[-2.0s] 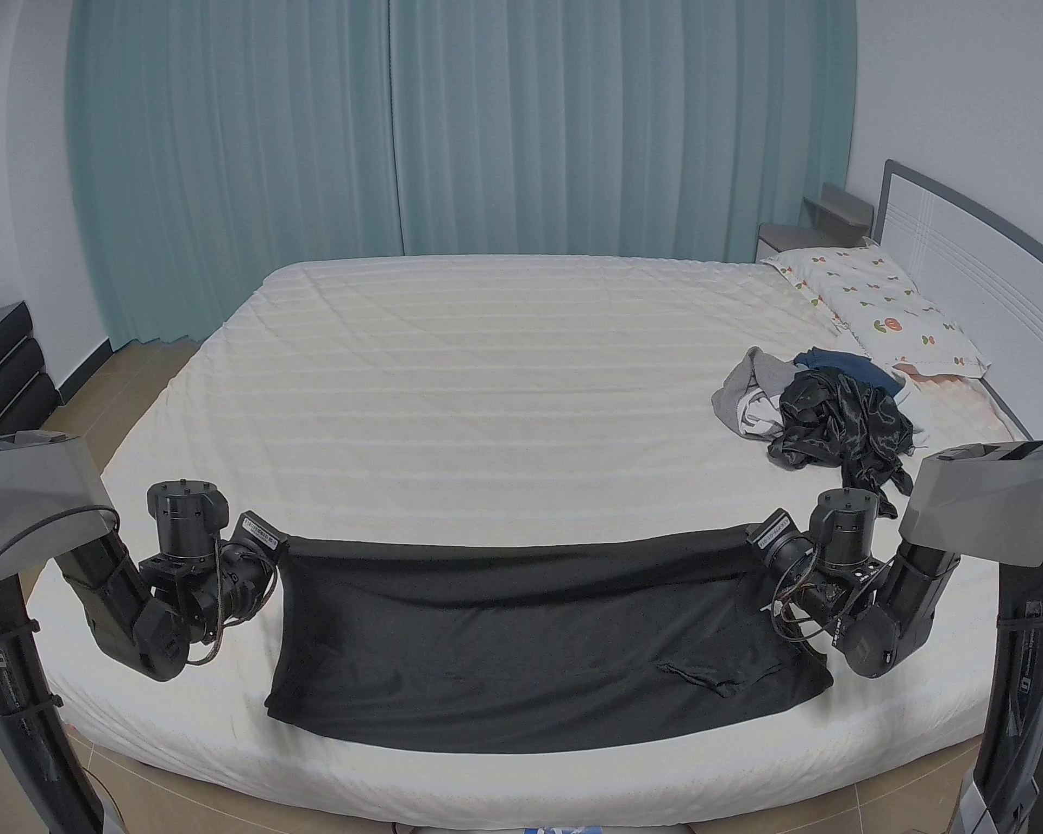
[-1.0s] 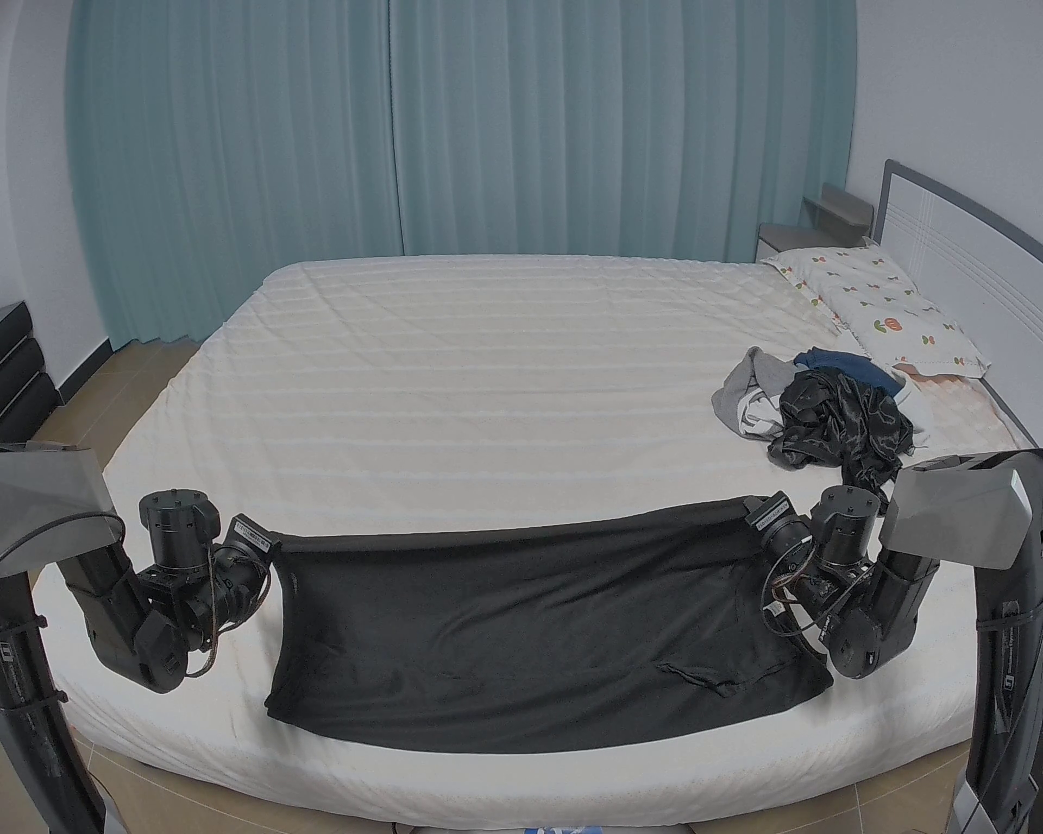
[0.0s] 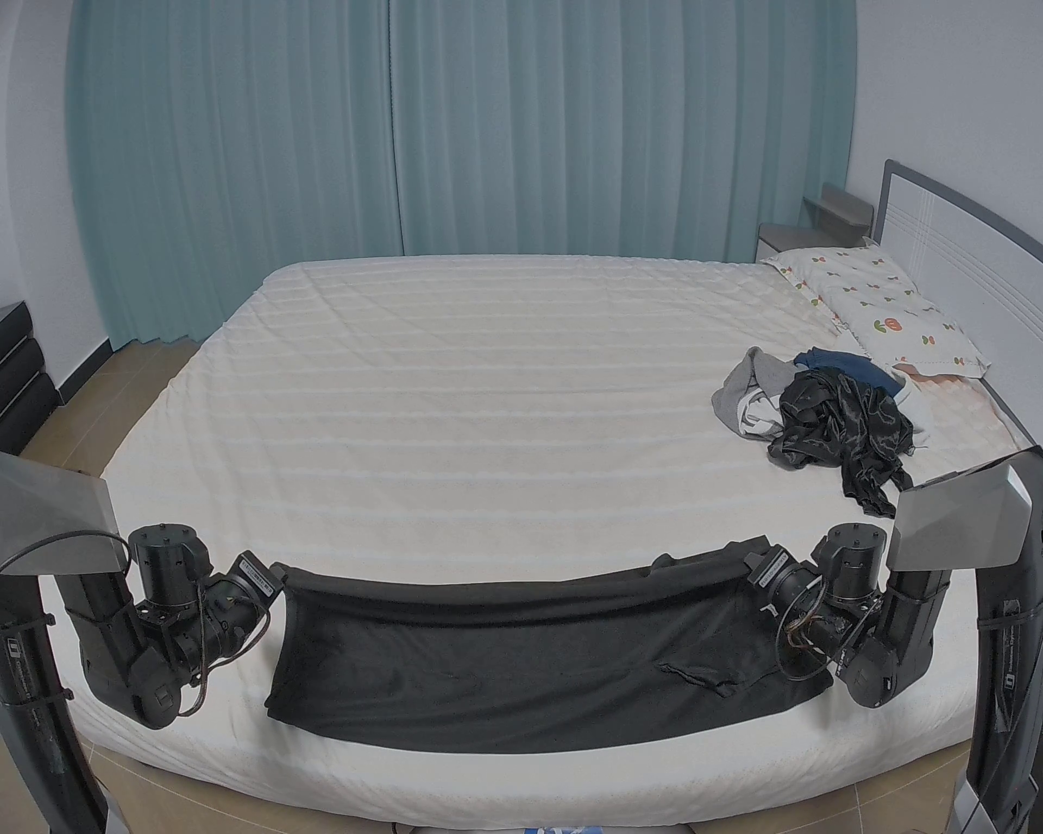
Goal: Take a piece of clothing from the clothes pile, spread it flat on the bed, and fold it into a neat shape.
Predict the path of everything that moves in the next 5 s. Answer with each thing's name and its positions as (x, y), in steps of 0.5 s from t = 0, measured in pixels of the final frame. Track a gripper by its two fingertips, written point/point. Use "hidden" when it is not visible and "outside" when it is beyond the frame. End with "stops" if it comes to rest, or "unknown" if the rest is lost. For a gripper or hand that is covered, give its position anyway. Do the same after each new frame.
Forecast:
robot's left gripper: (278, 578)/(280, 575) (280, 636)/(283, 635) (284, 667)/(287, 666) (250, 667)/(309, 646) (261, 604)/(304, 561) (272, 599)/(312, 555) (282, 607)/(318, 569) (284, 584)/(286, 582) (283, 574)/(285, 571) (279, 574)/(284, 567) (266, 595)/(300, 549)
robot's right gripper: (755, 557)/(757, 559) (751, 598)/(753, 600) (748, 613)/(751, 614) (735, 579)/(784, 605) (763, 533)/(803, 565) (763, 523)/(796, 560) (760, 529)/(793, 566) (761, 530)/(794, 566) (762, 521)/(792, 560) (755, 529)/(785, 567) (770, 546)/(772, 548)

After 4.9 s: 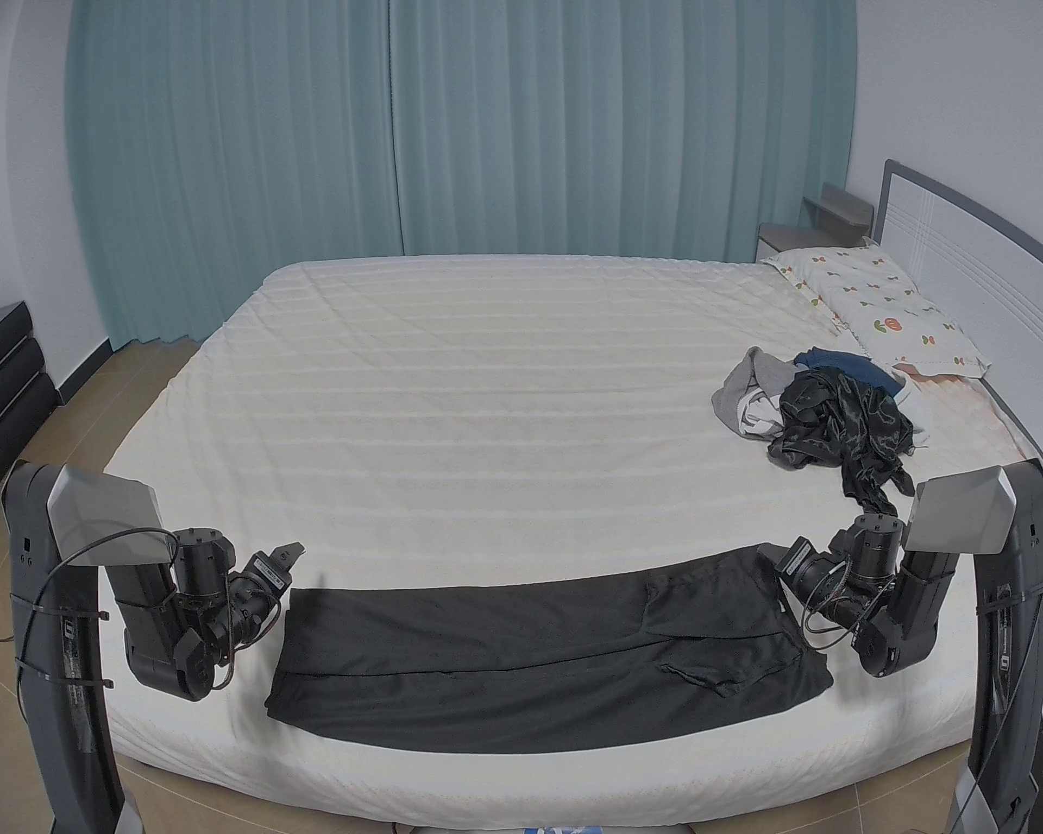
black trousers: (551, 660) (551, 658) (551, 658) (550, 653) (548, 627) stops
robot's left gripper: (266, 594)/(299, 548) (263, 606)/(298, 559) (264, 619)/(297, 572) (266, 628)/(298, 579) (272, 635)/(306, 587) stops
robot's right gripper: (767, 544)/(773, 552) (776, 539)/(778, 542) (781, 511)/(806, 554) (745, 555)/(774, 605) (739, 594)/(769, 646) (728, 595)/(761, 645) (736, 624)/(741, 630) (745, 629)/(747, 632) (745, 654)/(748, 656) (735, 611)/(778, 652) (734, 577)/(768, 626)

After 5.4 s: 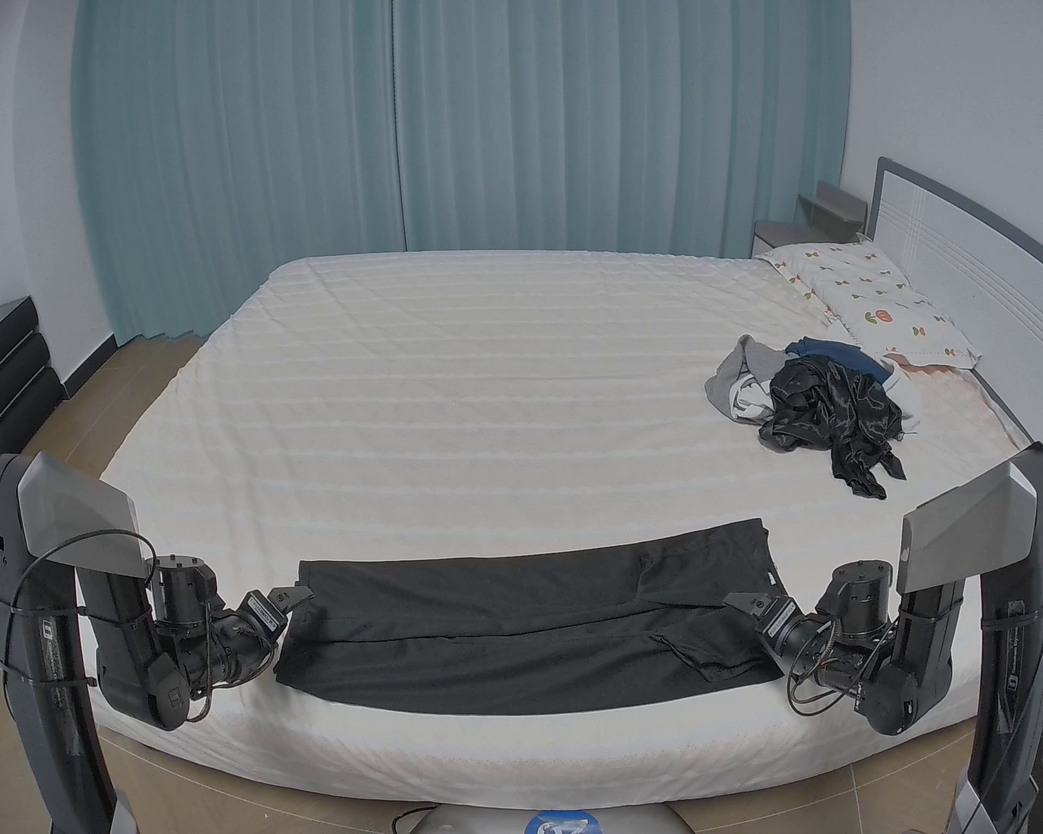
black trousers: (549, 625) (549, 626) (549, 627) (552, 646) (552, 650) (552, 650) (551, 650) (550, 650) (547, 650) (544, 646) (544, 627)
robot's left gripper: (274, 639)/(308, 592) (272, 625)/(306, 577) (269, 603)/(298, 550) (267, 628)/(316, 598) (278, 631)/(334, 619) (291, 637)/(347, 633) (309, 637)/(317, 636) (299, 627)/(303, 627) (290, 619)/(294, 619) (291, 618)/(295, 617) (300, 594)/(304, 591)
robot's right gripper: (733, 595)/(767, 642) (762, 567)/(791, 616) (771, 558)/(798, 609) (769, 567)/(796, 617) (765, 577)/(794, 626) (761, 579)/(790, 627) (761, 578)/(790, 627) (765, 576)/(793, 625) (771, 571)/(798, 621) (794, 549)/(817, 602) (797, 545)/(819, 598)

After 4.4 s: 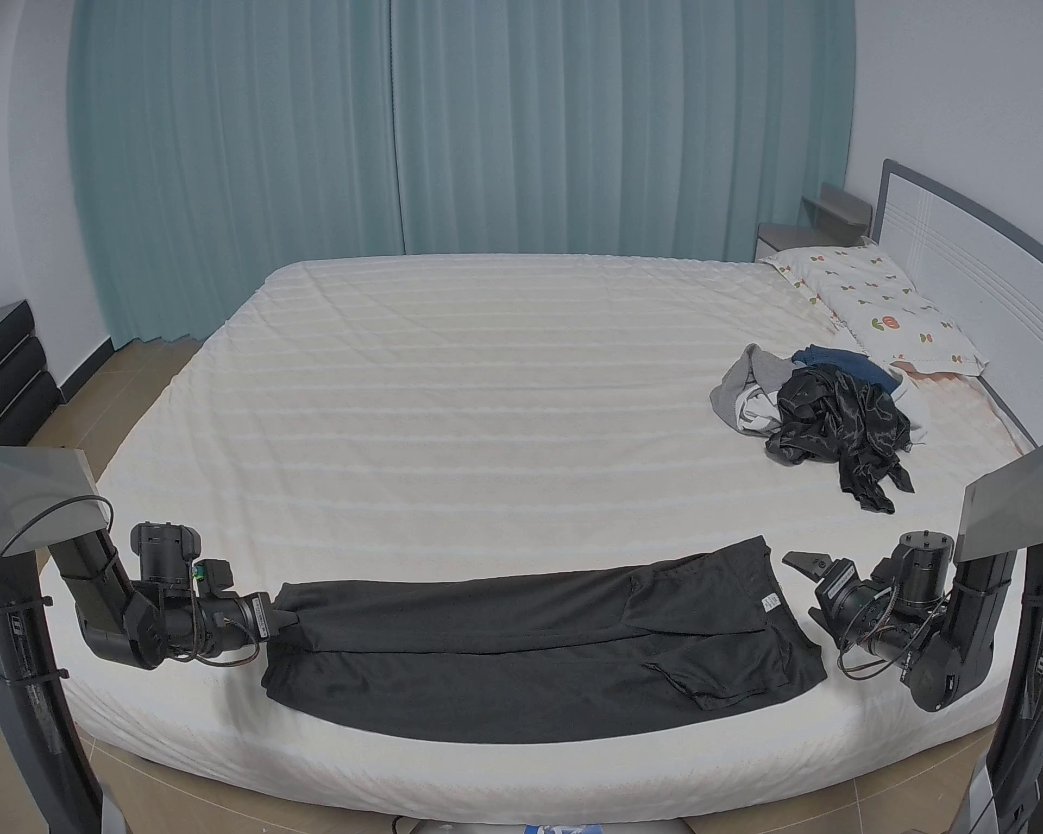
black trousers: (544, 650) (544, 631) (544, 623) (520, 622) (482, 622) (442, 622) (409, 626) (404, 630) (404, 630) (408, 630) (440, 631)
robot's left gripper: (290, 617)/(294, 616) (296, 600)/(300, 598) (315, 581)/(319, 578) (338, 571)/(342, 568) (369, 562)/(374, 558) (422, 553)/(427, 550) (467, 543)/(472, 539) (461, 573)/(502, 548) (437, 594)/(504, 546) (361, 616)/(405, 551) (317, 630)/(353, 561)
robot's right gripper: (791, 552)/(814, 604) (797, 545)/(818, 598) (803, 539)/(824, 592) (805, 542)/(825, 595) (803, 546)/(824, 599) (798, 553)/(820, 605) (795, 556)/(817, 608) (791, 560)/(814, 611) (790, 562)/(813, 612) (781, 572)/(808, 619) (762, 586)/(798, 628)

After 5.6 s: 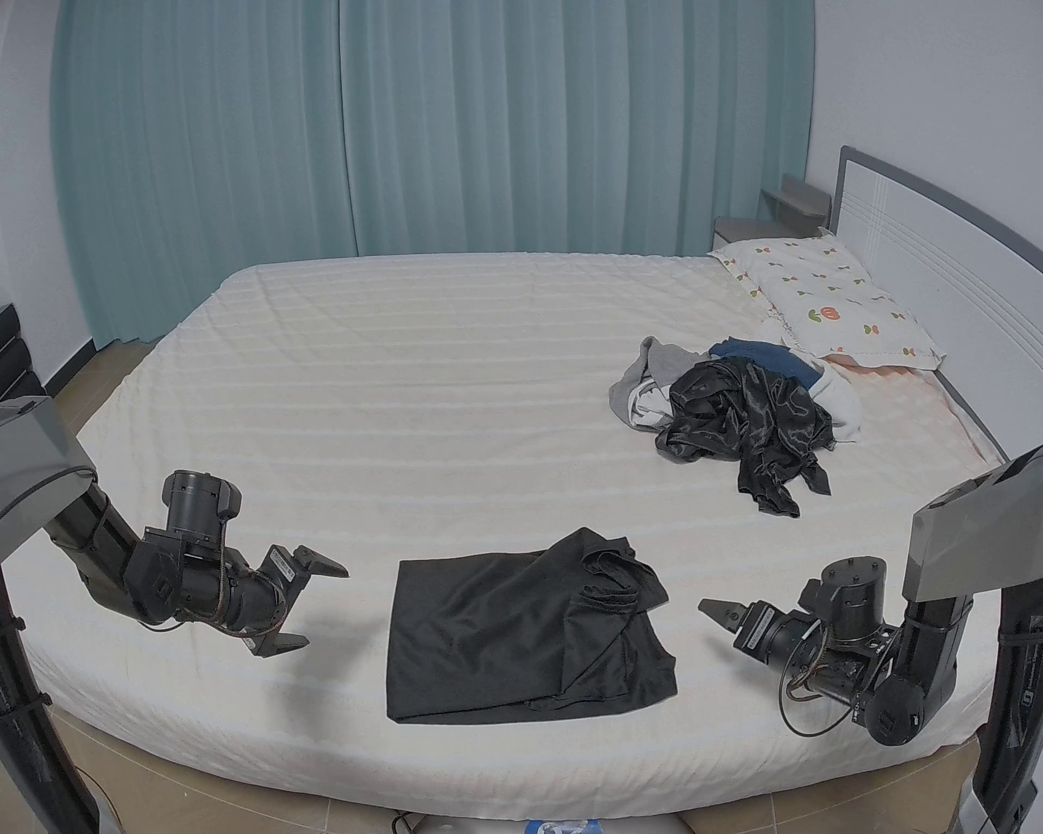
black trousers: (528, 634) (544, 612) (553, 606) (598, 604) (600, 608) (602, 612) (605, 616) (606, 616) (606, 617) (608, 623) (609, 631)
robot's right gripper: (705, 600)/(755, 629) (658, 591)/(717, 616) (639, 571)/(702, 592) (634, 559)/(705, 572) (648, 565)/(707, 572) (716, 591)/(720, 591) (732, 614)/(745, 617) (733, 583)/(790, 602) (693, 532)/(741, 565) (678, 537)/(723, 571) (698, 542)/(716, 559)

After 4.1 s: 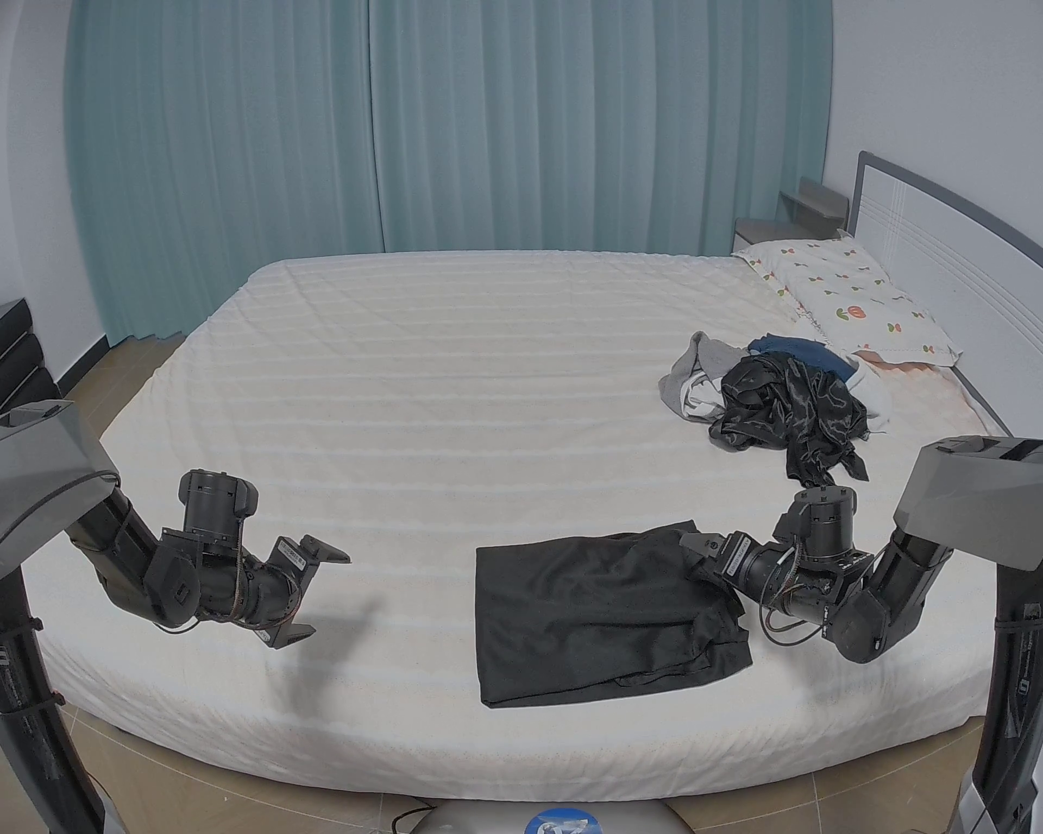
black trousers: (606, 617) (608, 625) (610, 632) (611, 639) (611, 639) (611, 639) (611, 633) (610, 628) (609, 622) stops
robot's left gripper: (314, 627)/(348, 559) (318, 631)/(353, 566) (318, 632)/(354, 567) (318, 632)/(354, 567) (319, 632)/(355, 567) (320, 633)/(356, 568) (321, 634)/(357, 569) (322, 635)/(360, 571) stops
robot's right gripper: (685, 534)/(731, 568) (677, 538)/(722, 573) (708, 546)/(714, 551) (723, 528)/(725, 531) (714, 507)/(743, 549) (696, 506)/(730, 553) (687, 526)/(722, 571) (713, 553)/(752, 588) (702, 588)/(743, 610) (724, 609)/(726, 610) (749, 620)/(752, 621)

